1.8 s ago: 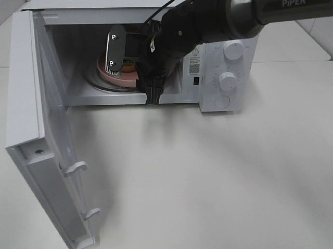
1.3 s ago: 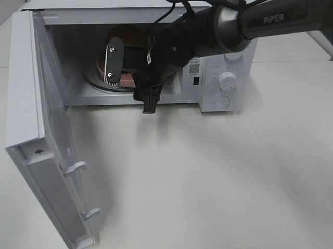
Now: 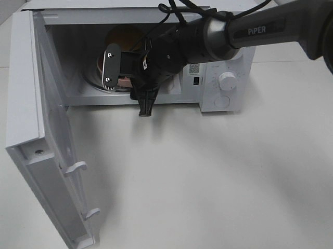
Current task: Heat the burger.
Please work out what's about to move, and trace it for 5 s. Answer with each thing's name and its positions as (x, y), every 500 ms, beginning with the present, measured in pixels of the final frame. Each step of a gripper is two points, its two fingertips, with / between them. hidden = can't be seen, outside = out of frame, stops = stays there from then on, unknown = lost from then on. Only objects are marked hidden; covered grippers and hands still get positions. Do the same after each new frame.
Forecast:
pink plate: (135, 67) (135, 67) (136, 68) (139, 70) (139, 71) (139, 70) (138, 69) (142, 79) (153, 89) (170, 100) (196, 113)
burger: (126, 50) (126, 50) (127, 51) (128, 53) (126, 54) (125, 53) (122, 51) (123, 65) (133, 75) (148, 85) (173, 95)
right gripper: (137, 65)/(137, 92) (137, 72)/(136, 93) (137, 83)/(137, 89) (139, 85)/(139, 90) (142, 84)/(142, 90) (144, 83)/(145, 88) (150, 82)/(151, 88) (160, 94)/(161, 100) (174, 105)/(176, 112) (193, 118)/(195, 125) (223, 135)/(225, 143)

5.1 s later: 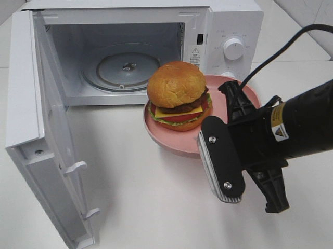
pink plate: (202, 116) (258, 134) (288, 129) (317, 142) (313, 157) (308, 164) stops
burger: (178, 96) (235, 108) (280, 102) (318, 116) (312, 127) (305, 137) stops
right gripper: (229, 139)/(232, 146) (287, 158)/(289, 166) (298, 151)/(298, 159) (313, 162)/(311, 170) (298, 173)/(295, 180) (285, 175)/(280, 184) (284, 162)/(269, 185) (286, 136)/(263, 169) (294, 132)/(271, 168) (313, 119)/(296, 155) (332, 96)/(322, 132)

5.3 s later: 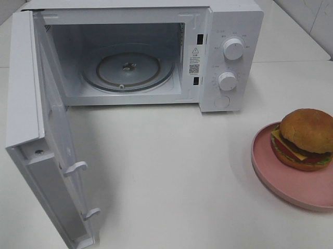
white microwave door: (49, 122) (49, 122) (49, 122) (49, 122) (49, 122) (49, 122) (50, 122) (57, 119) (88, 102) (121, 73) (119, 65)
left gripper: outside outside outside outside outside outside outside (16, 77)/(26, 100) (45, 71)/(56, 92) (87, 70)/(96, 90) (132, 67)/(142, 85)

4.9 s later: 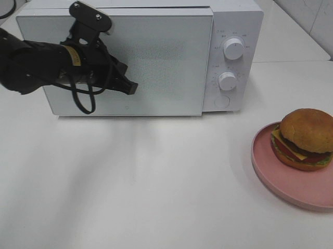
left gripper: (127, 69)/(137, 89) (151, 58)/(164, 72) (174, 47)/(191, 54) (116, 39)/(137, 31) (0, 18)/(3, 10) outside outside outside outside outside outside

